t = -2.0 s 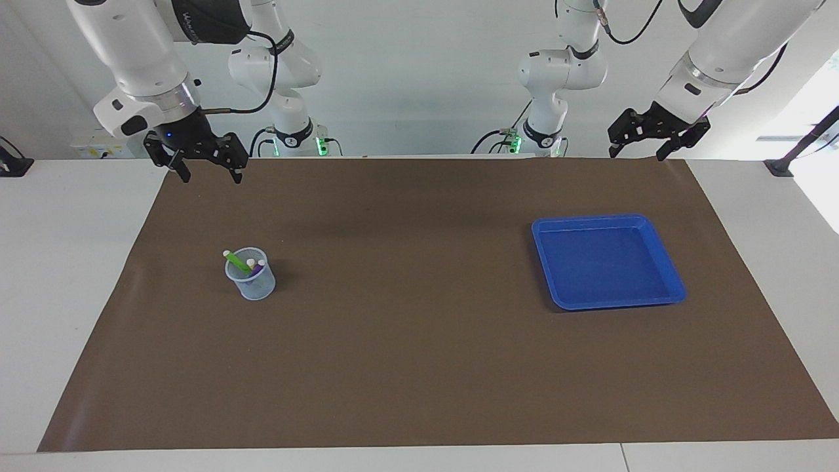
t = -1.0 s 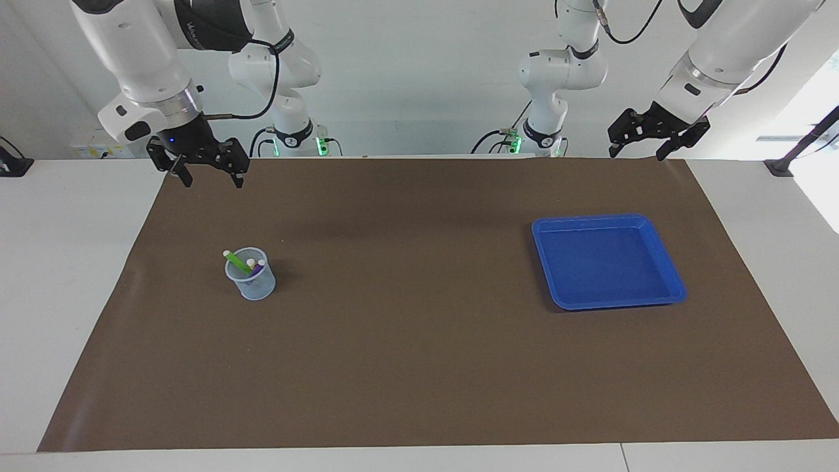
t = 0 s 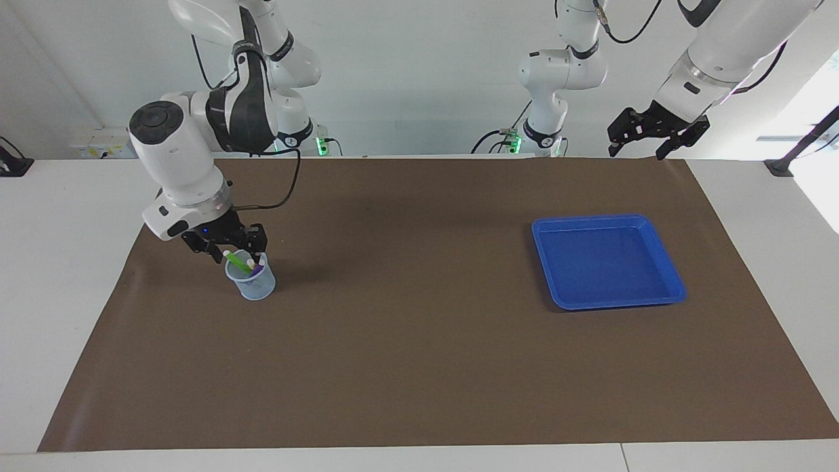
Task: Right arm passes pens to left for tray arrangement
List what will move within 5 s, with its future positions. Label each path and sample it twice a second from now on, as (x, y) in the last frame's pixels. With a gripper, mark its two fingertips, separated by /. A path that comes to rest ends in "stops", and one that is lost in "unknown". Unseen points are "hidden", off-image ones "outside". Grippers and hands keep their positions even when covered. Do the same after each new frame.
yellow pen: (256, 274) (256, 274) (256, 274) (256, 274) (256, 274) (256, 274) (249, 260) (259, 235) (332, 221) (405, 213) (448, 208)
robot's left gripper: (614, 153)/(659, 155) (616, 152)/(660, 154) (616, 151)/(660, 153) (616, 151)/(659, 153) (616, 146)/(660, 148) (616, 146)/(661, 148) (615, 147)/(659, 149) (613, 146)/(656, 149) (612, 148)/(655, 150) (594, 159)/(623, 147) (558, 179)/(562, 155)
robot's right gripper: (220, 260)/(257, 260) (237, 265)/(263, 265) (239, 263)/(260, 262) (237, 263)/(257, 263) (237, 263)/(254, 263) (241, 264)/(248, 264) (231, 248)/(238, 248) (232, 224)/(240, 224) (317, 211)/(322, 213) (385, 202)/(388, 205) (425, 197)/(427, 201)

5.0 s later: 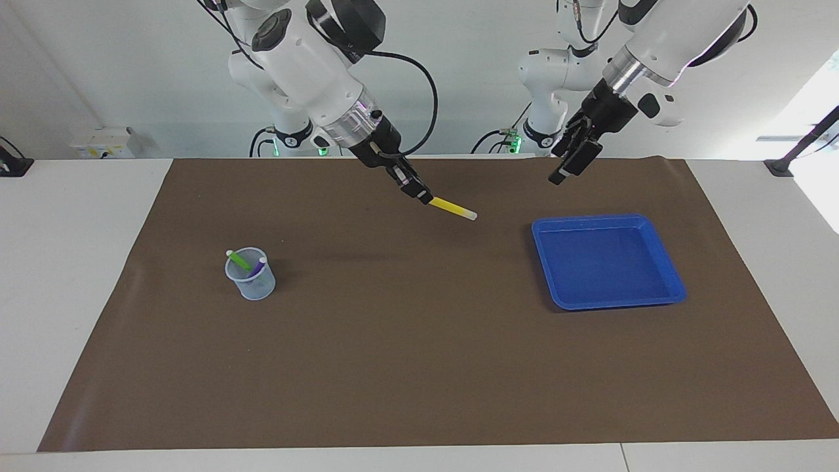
yellow pen: (451, 207) (471, 192) (476, 185) (482, 180) (482, 181) (482, 180) (482, 180) (485, 181) (489, 183) (494, 185) (518, 188)
robot's left gripper: (555, 180)/(556, 155) (525, 197)/(511, 164) (507, 205)/(492, 173) (489, 200)/(475, 168) (486, 198)/(475, 170) (484, 194)/(476, 172) (479, 186)/(477, 179) (479, 186)/(477, 180) (481, 187)/(479, 180) (493, 191)/(491, 185) (516, 193)/(517, 189)
robot's right gripper: (427, 196)/(430, 201) (447, 183)/(450, 187) (454, 176)/(457, 180) (460, 170)/(464, 175) (460, 171)/(463, 175) (460, 171)/(464, 175) (460, 171)/(464, 175) (460, 171)/(464, 175) (439, 177)/(450, 187) (371, 190)/(402, 206) (293, 212)/(333, 221)

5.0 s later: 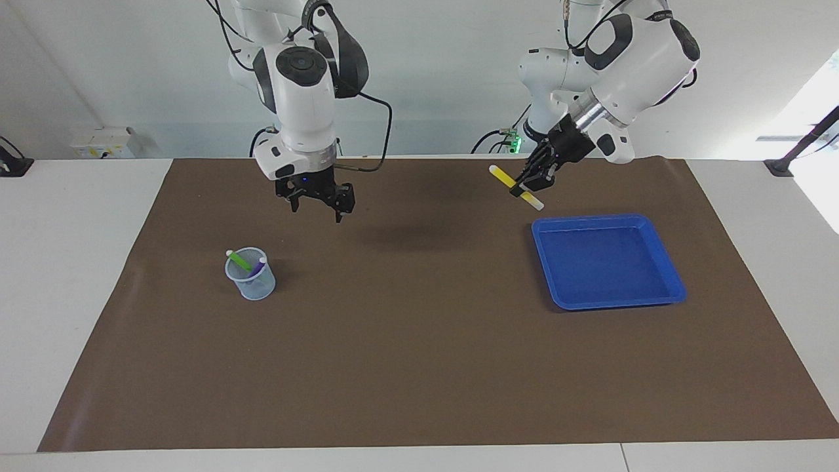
yellow pen: (516, 187) (540, 199) (567, 224) (580, 261) (585, 267) (582, 265) (590, 266) stops
purple pen: (253, 277) (253, 277) (253, 277) (253, 277) (253, 277) (253, 275) (252, 274) (255, 250) (310, 228) (381, 211) (433, 199)
robot's left gripper: (515, 194)/(515, 189) (536, 203)/(540, 201) (565, 227)/(571, 226) (578, 262)/(584, 262) (582, 270)/(588, 269) (579, 268)/(585, 267) (570, 268)/(597, 264) (568, 267)/(601, 263) (574, 262)/(607, 256) (564, 238)/(587, 221) (546, 208)/(548, 181)
robot's right gripper: (296, 210)/(337, 220) (261, 239)/(302, 244) (240, 254)/(275, 258) (249, 261)/(271, 263) (250, 262)/(269, 264) (253, 263)/(262, 263) (252, 262)/(260, 263) (247, 235)/(256, 236) (299, 210)/(307, 211) (366, 190)/(371, 192) (421, 179)/(426, 182)

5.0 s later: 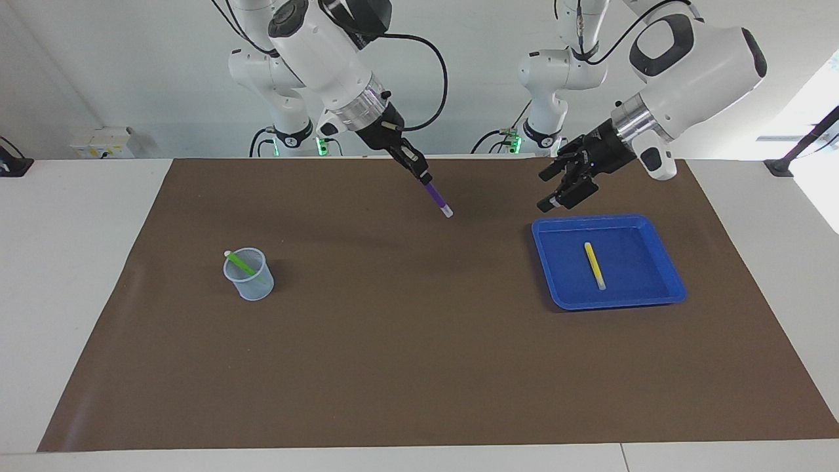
purple pen: (438, 198) (470, 187) (476, 182) (480, 181) (478, 182) (478, 183) (482, 181) (484, 179) stops
robot's left gripper: (542, 207)/(543, 179) (499, 207)/(491, 173) (496, 201)/(489, 168) (497, 207)/(487, 175) (489, 202)/(482, 181) (485, 194)/(481, 173) (490, 191)/(482, 164) (498, 195)/(487, 167) (496, 194)/(485, 169) stops
robot's right gripper: (424, 178)/(428, 182) (457, 166)/(461, 170) (462, 163)/(467, 166) (466, 160)/(470, 164) (467, 160)/(471, 163) (468, 158)/(473, 162) (472, 156)/(477, 159) (475, 154)/(479, 157) stops

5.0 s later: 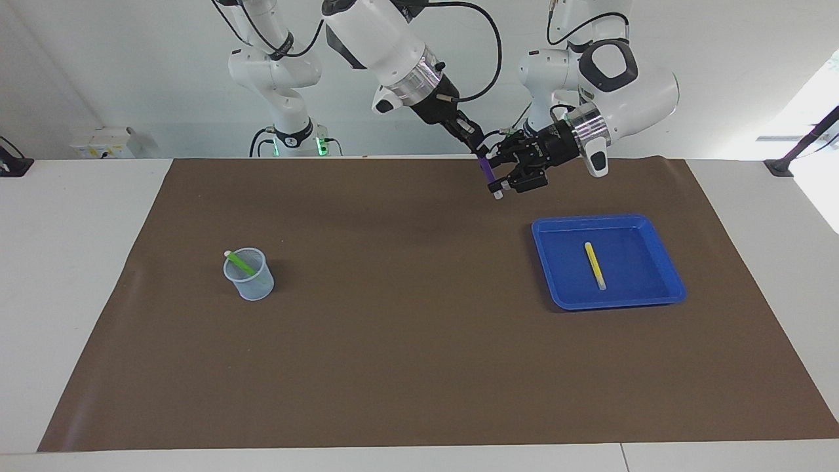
purple pen: (489, 177) (489, 177) (489, 178) (489, 178) (489, 177) (493, 178) (510, 182) (550, 198) (587, 219) (611, 237) (628, 249)
robot's left gripper: (491, 189)/(484, 170) (487, 184)/(483, 175) (486, 182)/(484, 177) (486, 181)/(485, 176) (487, 181)/(485, 176) (485, 180)/(487, 178) (504, 185)/(509, 184) (542, 200)/(548, 200) (605, 225)/(612, 224) (626, 246)/(633, 245) (625, 252)/(631, 250)
robot's right gripper: (480, 151)/(485, 154) (480, 153)/(485, 156) (480, 153)/(485, 156) (472, 151)/(488, 160) (429, 170)/(459, 184) (355, 202)/(390, 212) (270, 227)/(308, 226) (209, 241)/(248, 235) (211, 248)/(243, 243) (220, 253)/(246, 249) (222, 254)/(247, 251)

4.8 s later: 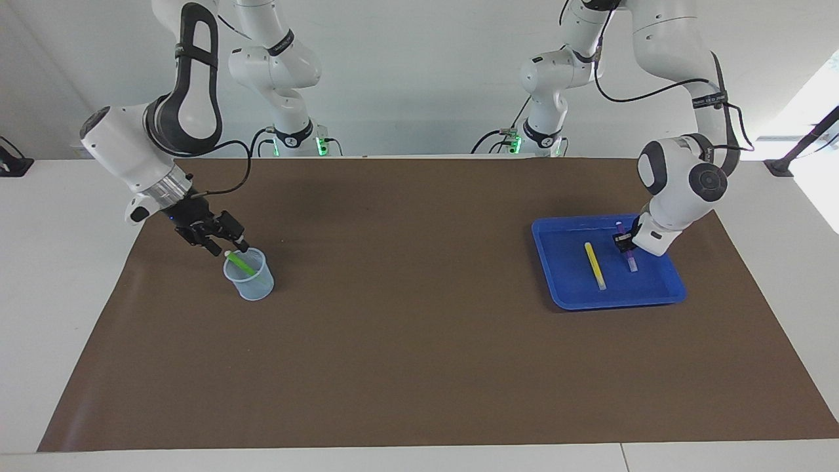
green pen: (245, 267) (250, 267) (252, 267) (251, 267) (249, 267) (248, 266) (248, 267) (250, 269) (253, 259) (259, 214) (312, 199)
robot's left gripper: (624, 250)/(630, 249) (621, 252)/(634, 250) (614, 252)/(646, 246) (615, 250)/(648, 243) (605, 232)/(630, 220) (574, 210)/(583, 192) (550, 204)/(548, 182) (552, 204)/(549, 181) (554, 205)/(549, 182) (555, 206)/(550, 183) (542, 201)/(539, 179)
robot's right gripper: (221, 254)/(246, 251) (226, 255)/(246, 252) (235, 255)/(241, 255) (230, 256)/(243, 254) (229, 255)/(243, 253) (231, 254)/(245, 252) (234, 254)/(244, 253) (237, 254)/(243, 253) (237, 243)/(243, 242) (241, 196)/(247, 194) (298, 178)/(305, 175)

